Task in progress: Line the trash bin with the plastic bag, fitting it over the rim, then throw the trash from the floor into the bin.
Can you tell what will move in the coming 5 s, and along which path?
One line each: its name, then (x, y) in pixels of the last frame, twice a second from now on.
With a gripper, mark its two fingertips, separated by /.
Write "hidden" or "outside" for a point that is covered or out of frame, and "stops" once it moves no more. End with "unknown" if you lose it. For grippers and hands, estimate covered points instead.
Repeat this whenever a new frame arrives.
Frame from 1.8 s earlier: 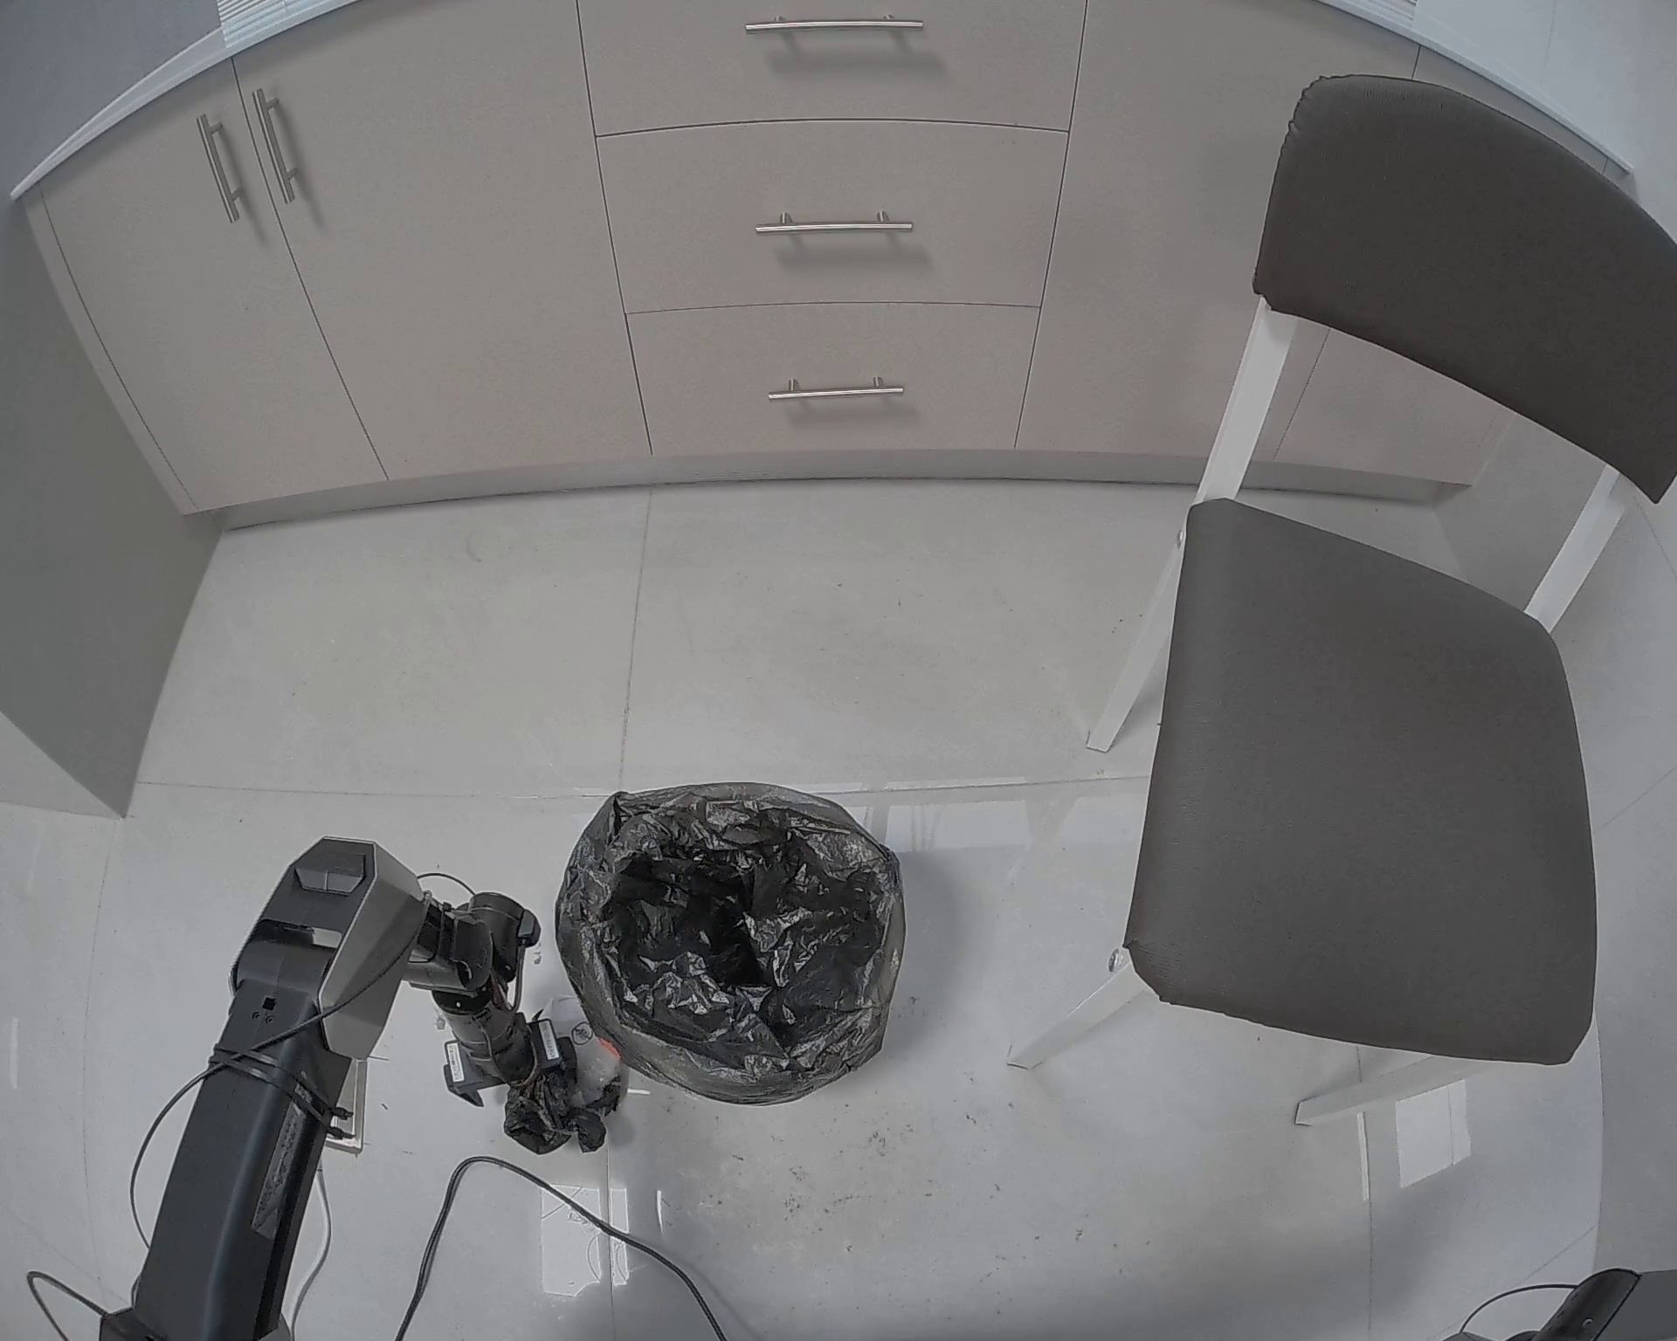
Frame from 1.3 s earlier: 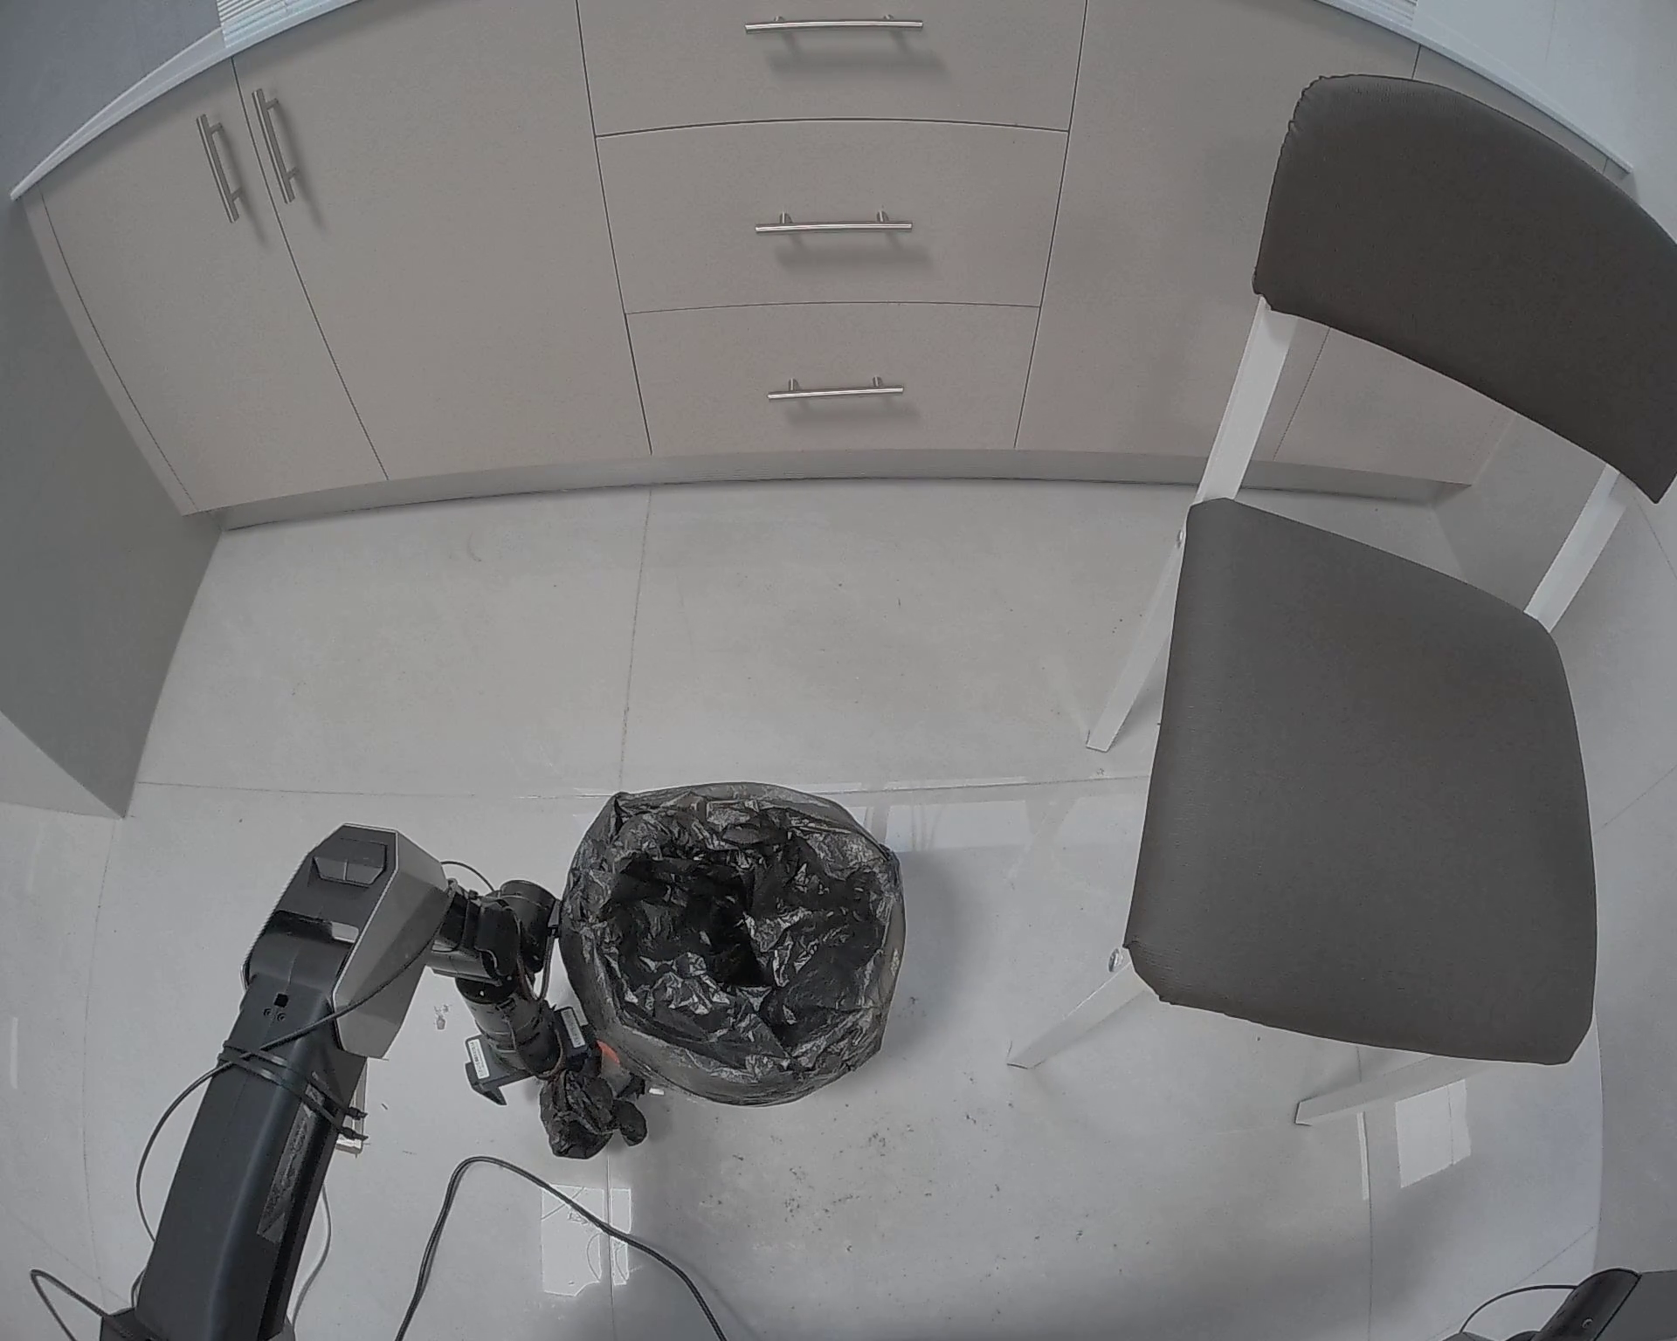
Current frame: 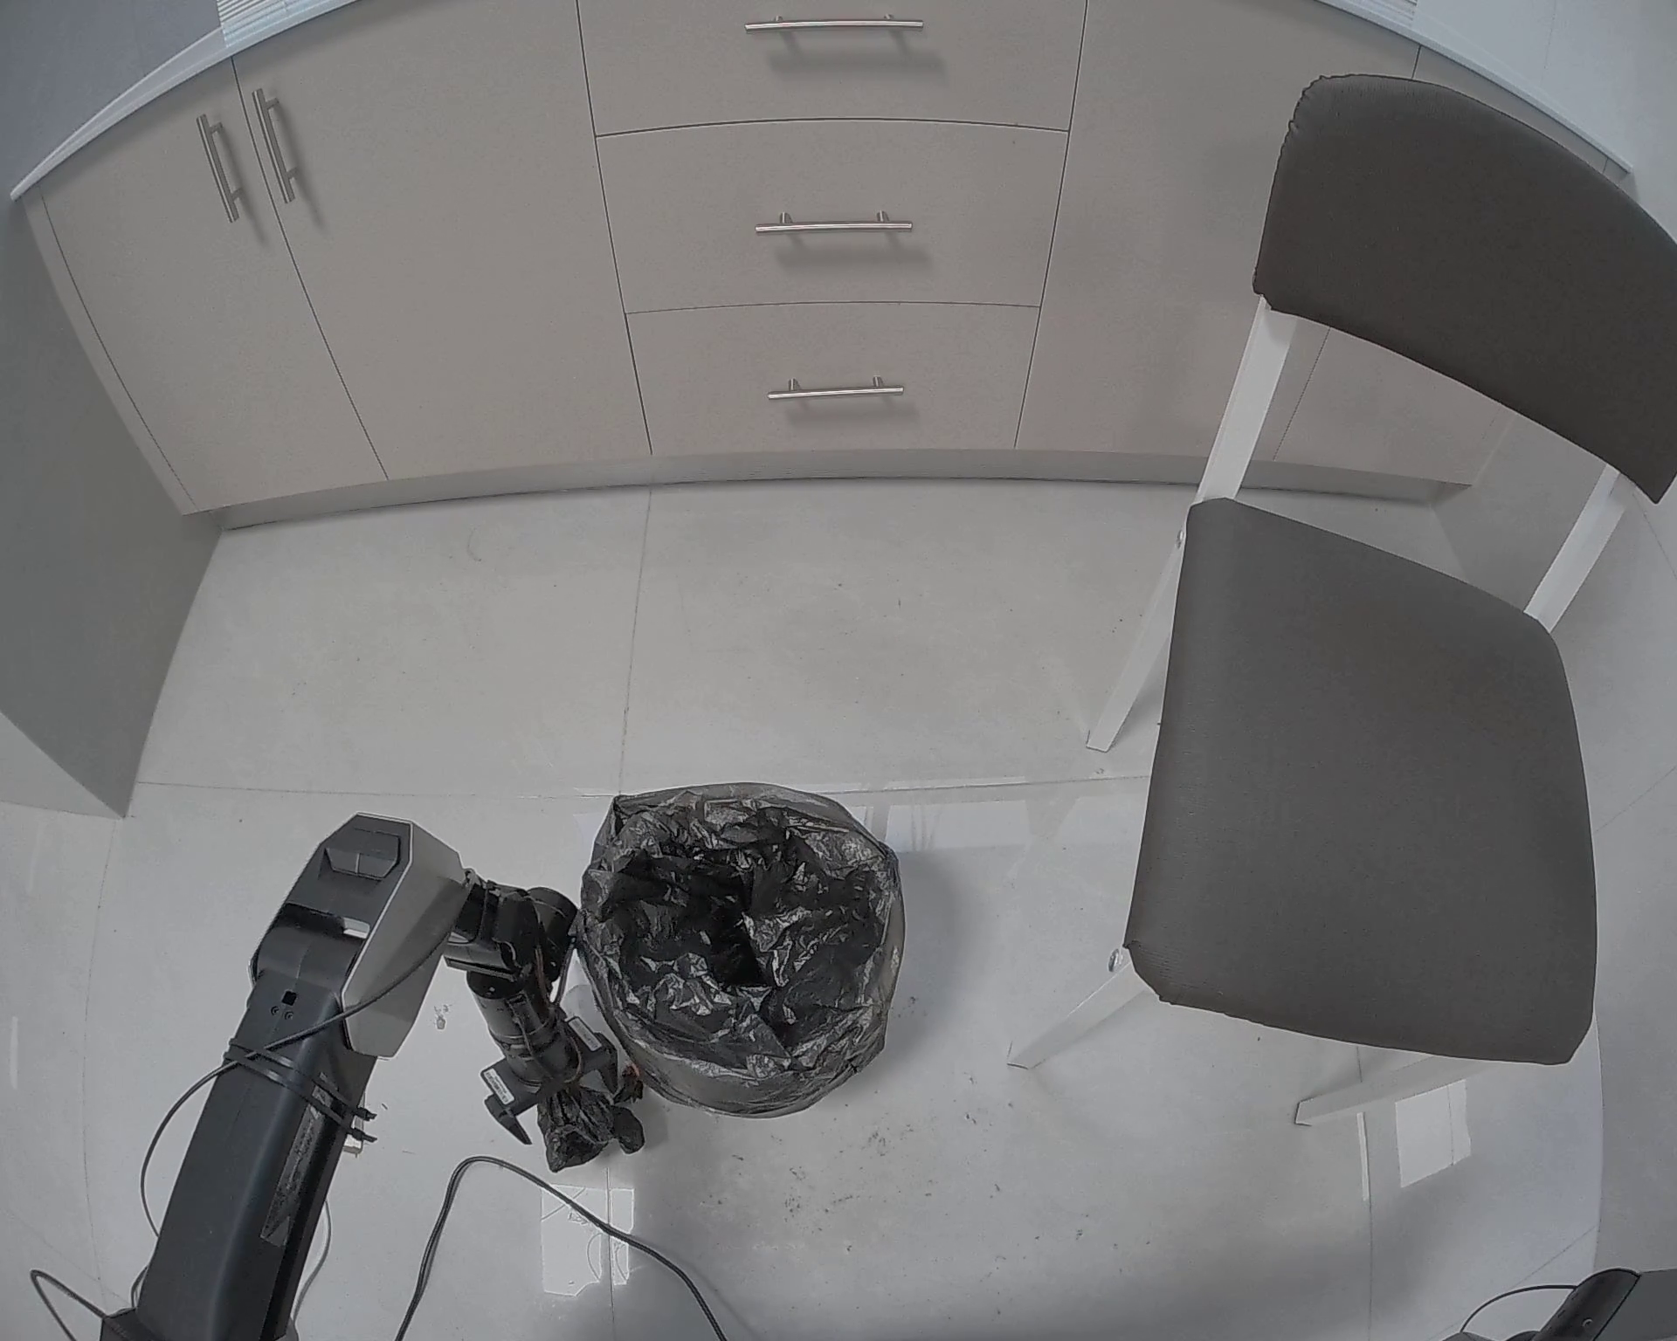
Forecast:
crumpled black plastic bag: (584, 1118) (584, 1121) (579, 1113) (533, 1066) (496, 988) (541, 955) (640, 952) (696, 955) (690, 962) stops
white plastic wrapper: (592, 1058) (592, 1061) (595, 1061) (554, 1002) (525, 917) (580, 869) (688, 846) (748, 839) (747, 890) (756, 952) (758, 951)
robot's left gripper: (534, 1141)/(614, 1093) (543, 1153)/(619, 1110) (575, 1130)/(580, 1127) (529, 1090)/(534, 1088) (493, 994)/(498, 991) (502, 946)/(509, 944) (667, 928)/(675, 928) (705, 940)/(713, 940) (693, 953)/(707, 952) (626, 919)/(774, 910) (657, 923)/(762, 918)

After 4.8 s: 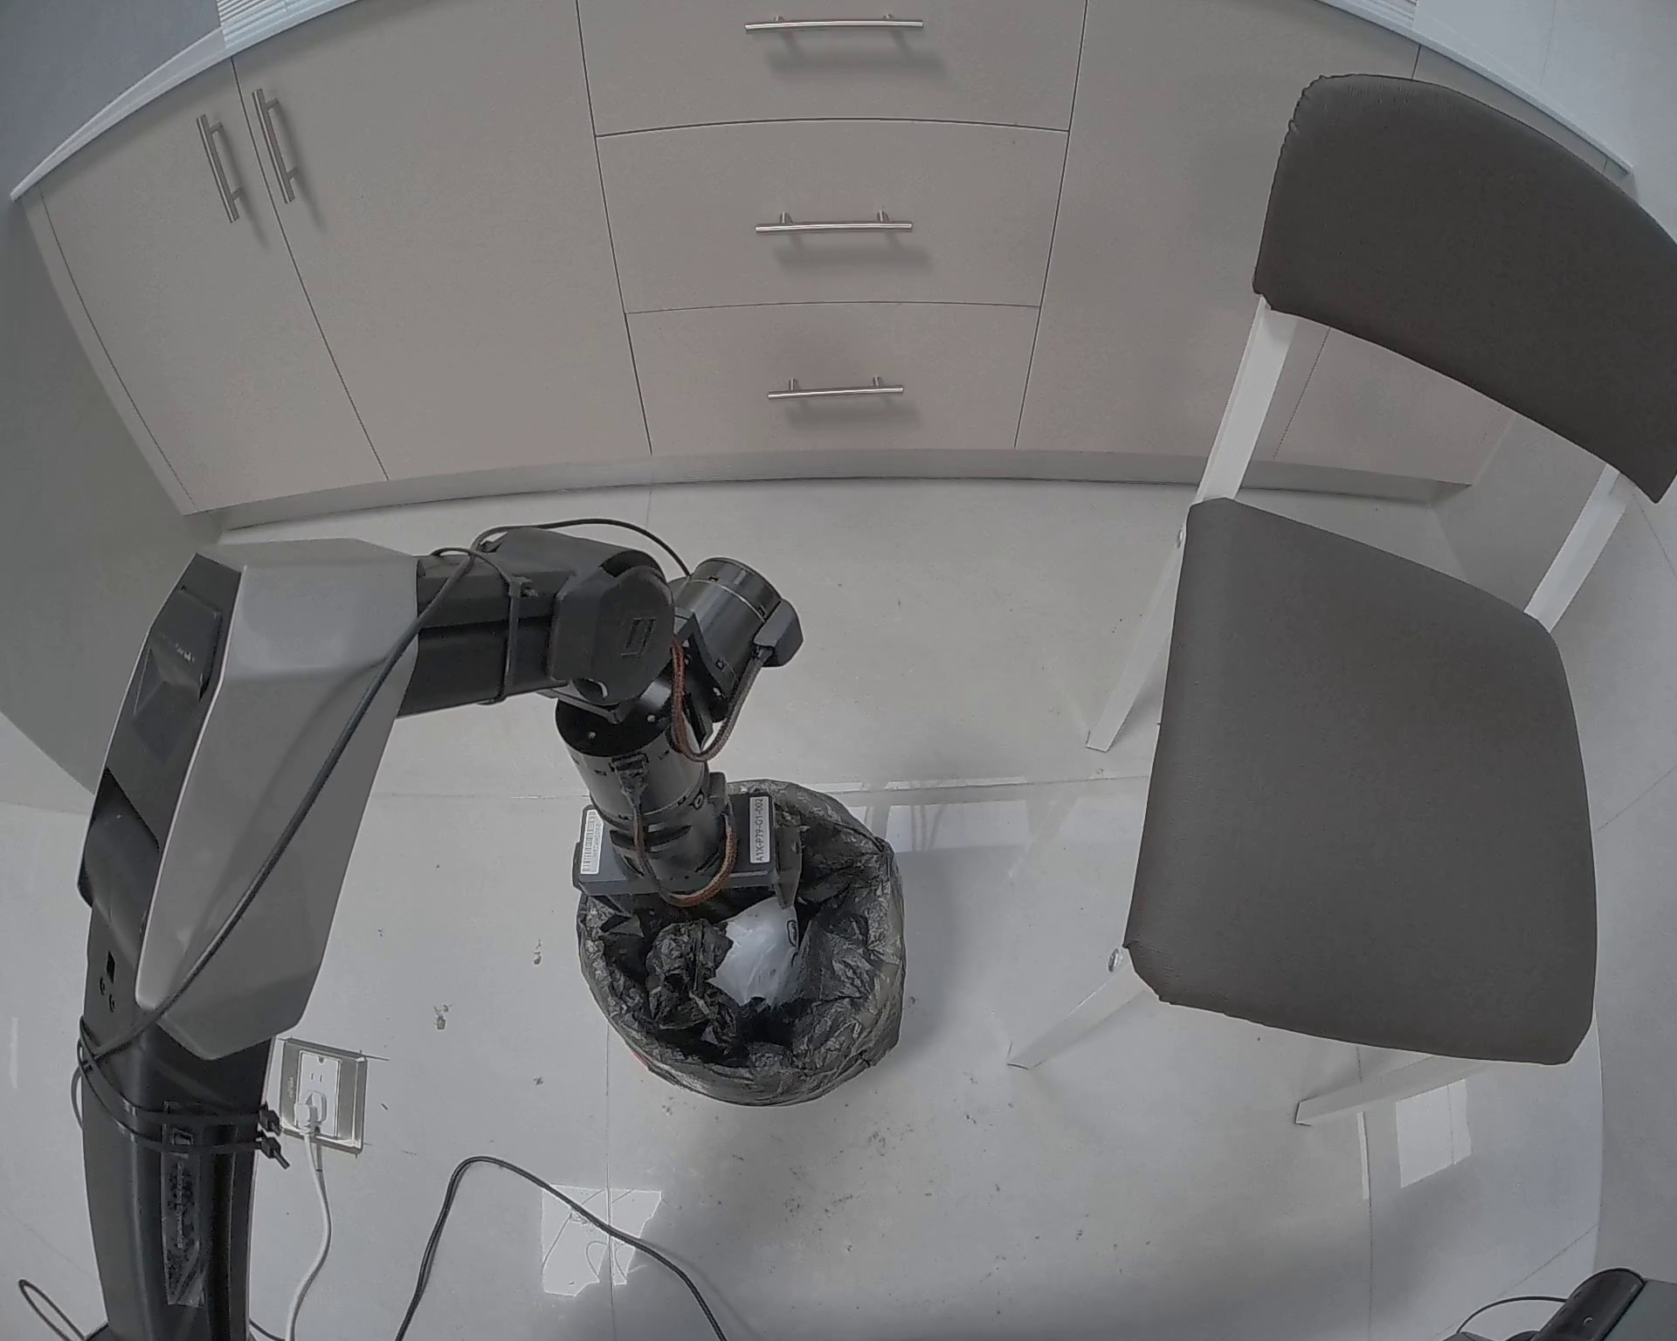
robot's left gripper: (635, 913)/(782, 905) (703, 946)/(710, 946) (706, 950)/(712, 949) (719, 957)/(725, 956) (715, 987)/(720, 987) (707, 871)/(713, 870) (595, 671)/(602, 670) (287, 640)/(295, 639) outside outside outside
robot's right gripper: outside outside outside outside outside outside outside (1640, 1076)/outside (1568, 1141)/(1656, 1078) stops

